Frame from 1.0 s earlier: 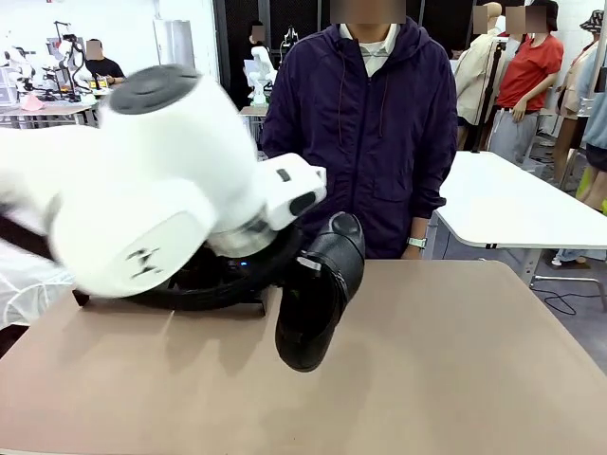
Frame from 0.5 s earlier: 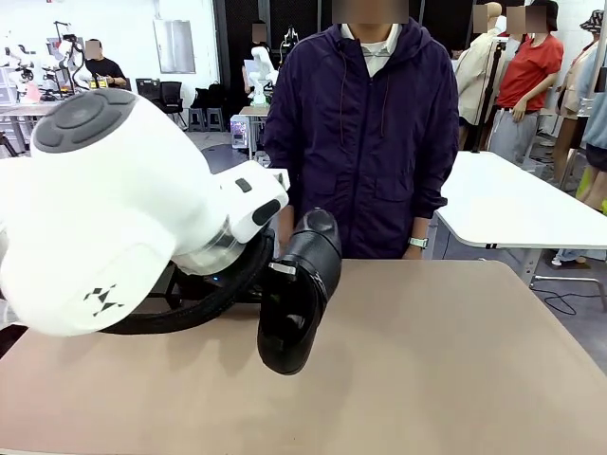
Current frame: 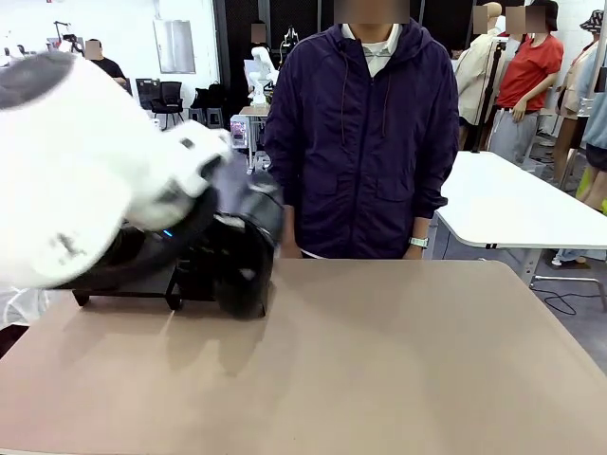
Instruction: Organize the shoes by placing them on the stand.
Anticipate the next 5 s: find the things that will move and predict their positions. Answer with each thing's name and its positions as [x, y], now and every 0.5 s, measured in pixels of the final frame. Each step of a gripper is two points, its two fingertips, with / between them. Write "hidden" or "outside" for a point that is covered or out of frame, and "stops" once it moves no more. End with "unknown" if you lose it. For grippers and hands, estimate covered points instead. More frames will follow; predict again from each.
black leather shoe: [249, 245] [140, 236] [136, 229] [132, 221] [136, 225] [142, 231] [148, 238] [149, 242] [150, 247] stops
robot's left gripper: [219, 244]/[216, 244] [120, 236]/[118, 236] [115, 225]/[113, 225] [114, 227]/[112, 227] [123, 227]/[121, 227] [128, 234]/[126, 234] [131, 238]/[129, 239] [137, 239]/[129, 240] [148, 236]/[124, 238] [160, 224]/[129, 225] [131, 211]/[101, 216]

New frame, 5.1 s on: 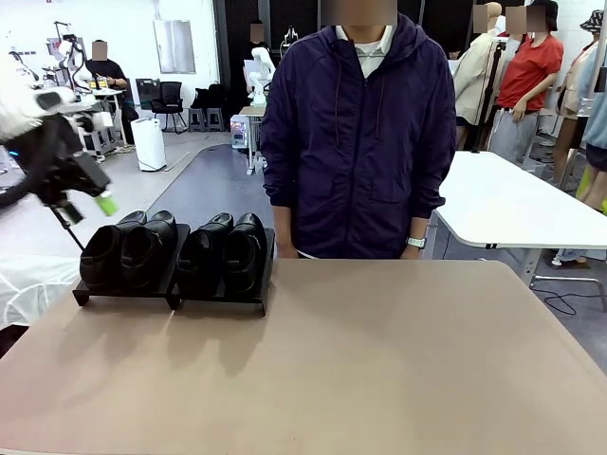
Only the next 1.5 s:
robot's left gripper: [114, 212]/[85, 218] [26, 226]/outside [21, 263]/outside [22, 260]/outside

